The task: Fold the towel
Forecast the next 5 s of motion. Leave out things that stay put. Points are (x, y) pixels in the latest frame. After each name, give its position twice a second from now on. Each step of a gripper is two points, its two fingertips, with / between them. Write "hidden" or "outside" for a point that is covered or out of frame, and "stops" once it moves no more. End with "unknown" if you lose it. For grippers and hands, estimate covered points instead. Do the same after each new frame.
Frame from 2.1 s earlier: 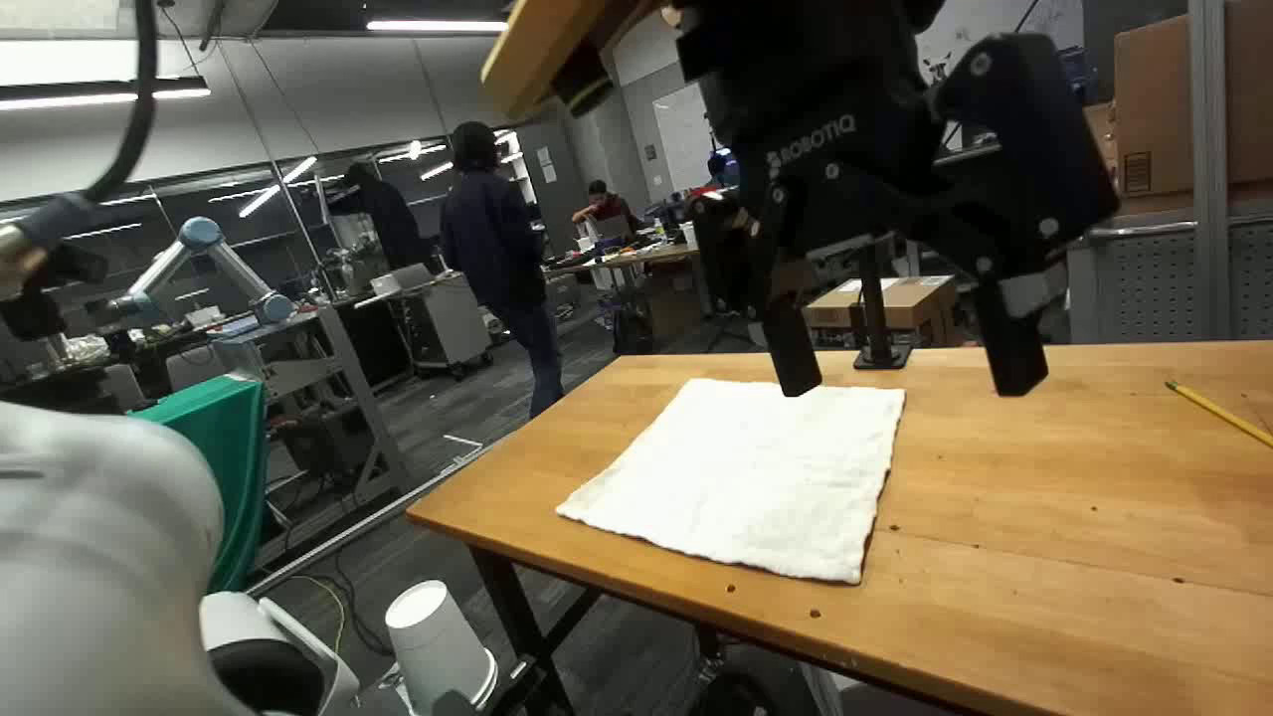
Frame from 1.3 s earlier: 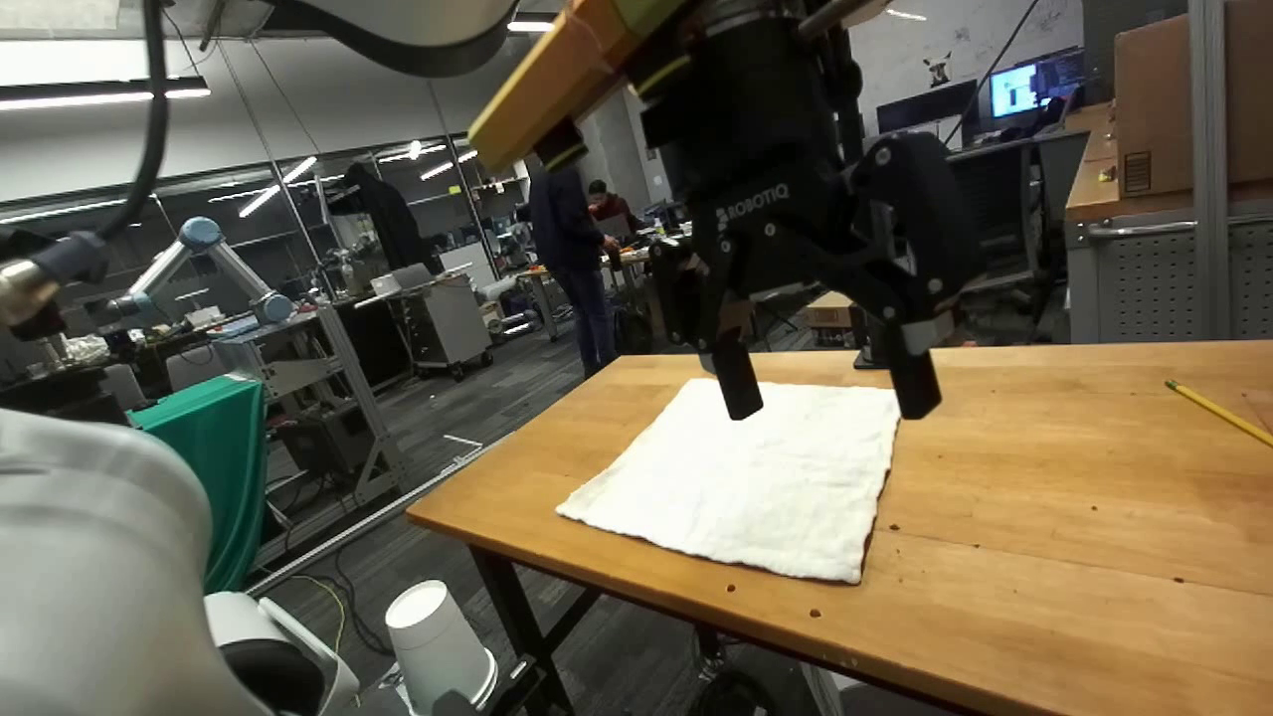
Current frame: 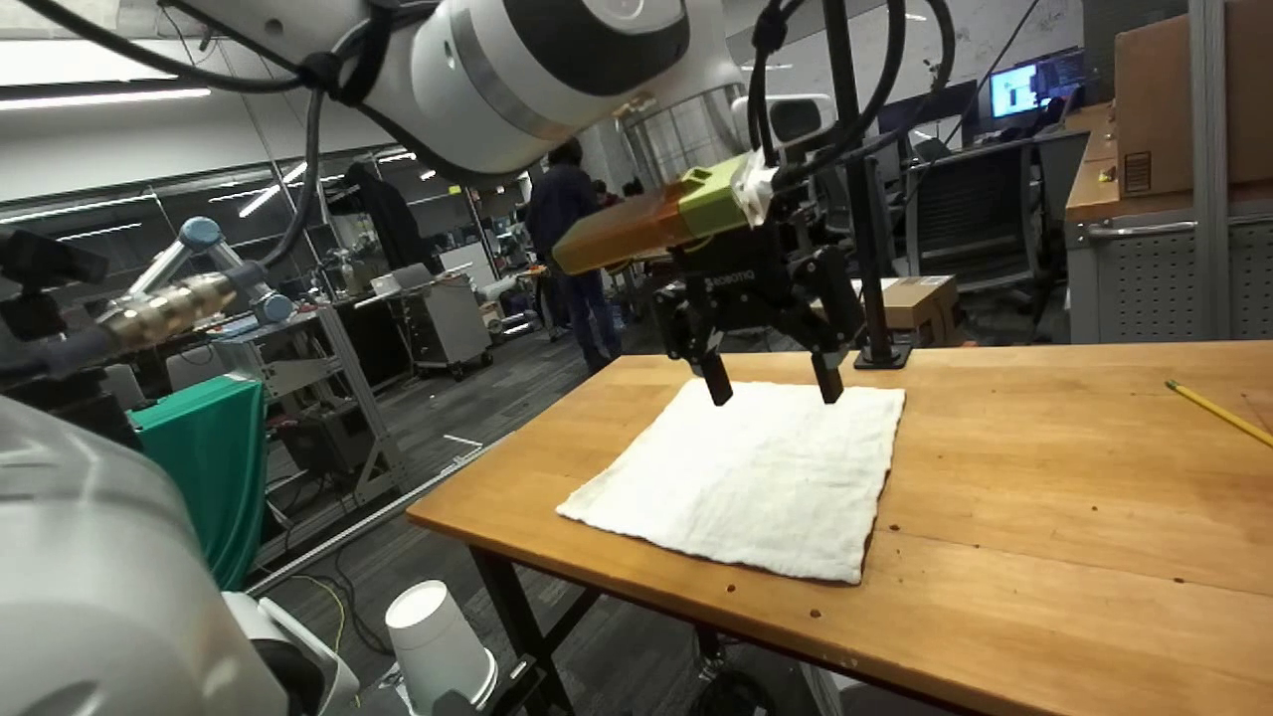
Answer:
white towel: (748, 477) (748, 477) (748, 477) (748, 477) (749, 478) (759, 484) (784, 499) (775, 509) (758, 499) (743, 484) (728, 468)
gripper: (835, 396)/(732, 402) (844, 445)/(745, 442) (852, 477)/(758, 466) (874, 513)/(784, 499) (900, 531)/(811, 518) (914, 542)/(859, 535) (933, 550)/(928, 551) (867, 556)/(863, 557) (716, 497)/(714, 498) (687, 458)/(685, 458) (651, 446)/(650, 447)

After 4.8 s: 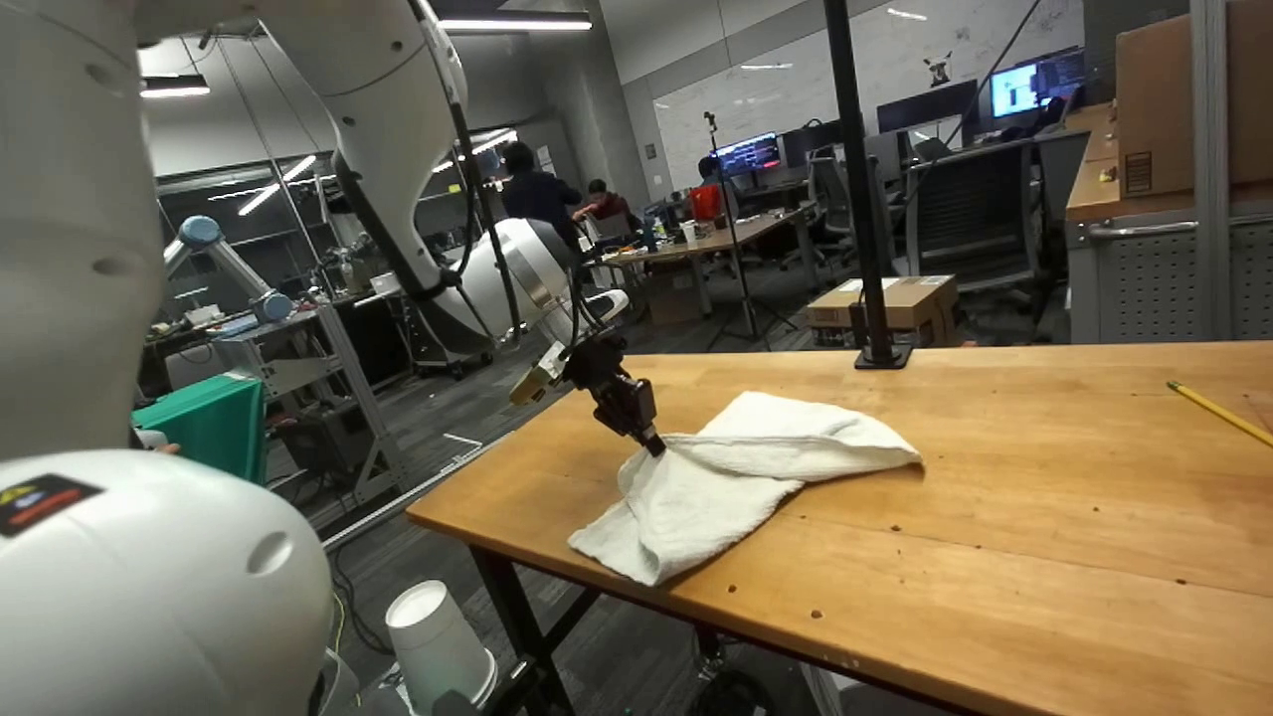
white towel: (734, 475) (720, 456) (726, 434) stops
gripper: (660, 451)/(658, 452) (662, 423)/(661, 424) (707, 365)/(705, 366) (725, 358)/(724, 358) (755, 373)/(742, 377) (800, 351)/(774, 361) (835, 355)/(812, 365) (804, 379)/(790, 375) (808, 412)/(795, 397) (823, 449)/(808, 429) (838, 473)/(818, 453)

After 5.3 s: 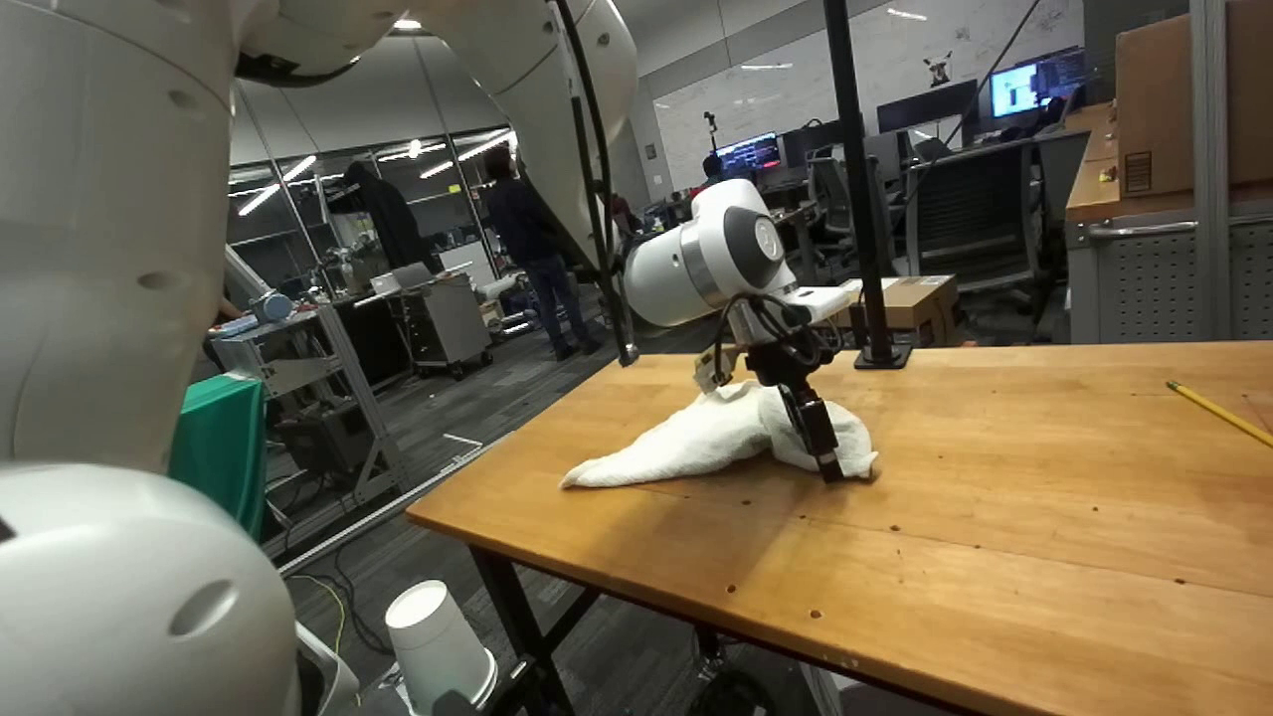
white towel: (732, 436) (739, 441) (725, 437) (709, 433) (695, 429) (688, 428) (678, 432) stops
gripper: (835, 479)/(822, 464) (825, 487)/(823, 484) (786, 434)/(784, 433) (698, 383)/(696, 383) (653, 378)/(650, 379) (636, 370)/(633, 371) (616, 391)/(614, 392) (598, 416)/(585, 424) (591, 415)/(567, 432) (587, 420)/(564, 436) (572, 426)/(549, 439)

